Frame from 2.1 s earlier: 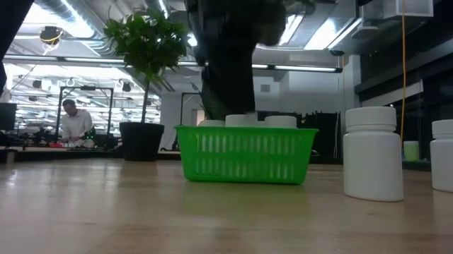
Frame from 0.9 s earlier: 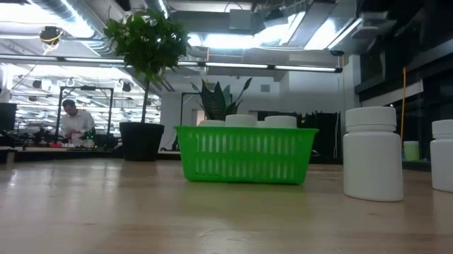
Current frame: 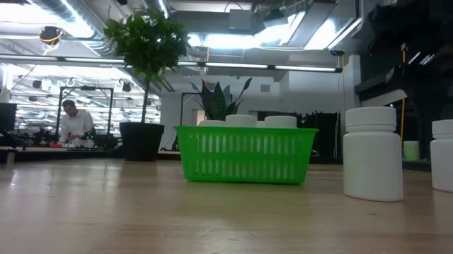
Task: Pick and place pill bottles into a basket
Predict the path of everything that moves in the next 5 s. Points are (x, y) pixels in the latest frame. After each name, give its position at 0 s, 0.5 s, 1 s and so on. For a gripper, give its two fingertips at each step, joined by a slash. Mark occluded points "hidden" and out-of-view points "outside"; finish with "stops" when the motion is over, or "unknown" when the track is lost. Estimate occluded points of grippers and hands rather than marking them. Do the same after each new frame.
white pill bottle: (449, 156) (449, 156) (437, 142) (400, 102) (362, 62) (297, 26) (245, 53) (213, 66) (210, 83) (210, 89) (208, 94)
robot's left gripper: (125, 6)/outside (128, 5)/outside (130, 4)/outside (130, 4)/outside (130, 4)/outside (135, 5)/outside (132, 0)/outside outside stops
robot's right gripper: outside/(427, 128) outside/(425, 149) outside outside/(448, 163) (398, 92)/(382, 105) (298, 17)/(288, 34) (231, 53)/(224, 65) (219, 68)/(213, 78) (221, 87)/(215, 95) (217, 95)/(211, 102) (213, 94)/(207, 101)

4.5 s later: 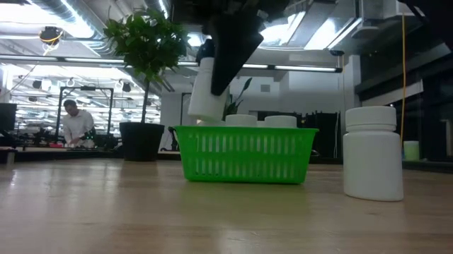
white pill bottle: (210, 90) (208, 94) (207, 104) (209, 122) (210, 140) (211, 147) stops
robot's left gripper: outside outside outside outside outside outside outside (245, 39)/(244, 18) (297, 76)/(302, 51) (318, 64)/(314, 16) (337, 39)/outside
robot's right gripper: (217, 94)/(211, 101) (213, 94)/(207, 101) (221, 113)/(214, 118) (217, 119)/(211, 124) (218, 118)/(210, 124) (203, 36)/(200, 46) outside/(285, 5) outside outside outside outside

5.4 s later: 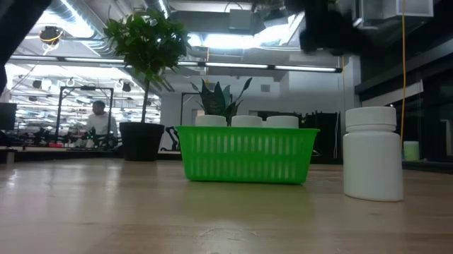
white pill bottle: (373, 154) (373, 154) (373, 154) (373, 154) (387, 131) (372, 90) (336, 81) (317, 84) (307, 79) (297, 57) (305, 55)
robot's left gripper: (386, 47)/outside (382, 104)/(418, 60) (372, 112)/(408, 76) (368, 153)/(403, 133) (370, 151)/(390, 140) (372, 86)/(391, 69) (342, 83)/(354, 72) (311, 97)/(318, 90) (306, 95)/(313, 88) (299, 60)/(306, 52) (309, 39)/(317, 28)

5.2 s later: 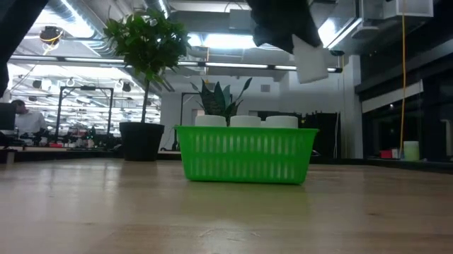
white pill bottle: (309, 54) (293, 90) (290, 94) (283, 99) (279, 102) (279, 109) (283, 128) (281, 145) stops
robot's left gripper: (309, 55)/(317, 45) (295, 90)/(300, 82) (294, 92)/(299, 84) (287, 97)/(291, 90) (282, 100)/(285, 94) (283, 104)/(286, 98) (289, 118)/(293, 112) (285, 126)/(289, 121) (283, 129)/(290, 122) (294, 77)/(308, 58) outside

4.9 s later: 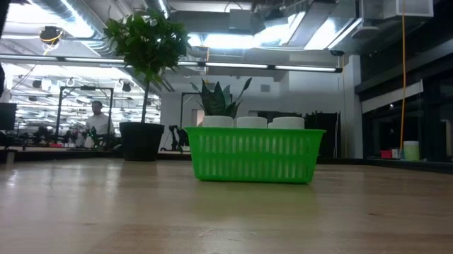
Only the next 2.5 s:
robot's left gripper: outside outside (84, 51)/(102, 41) (115, 115)/(116, 100) (137, 112)/(135, 95) (133, 117)/(142, 102)
robot's right gripper: outside outside (380, 9)/(367, 27) (357, 54)/(355, 66) (356, 58)/(356, 69) (356, 59)/(356, 70)

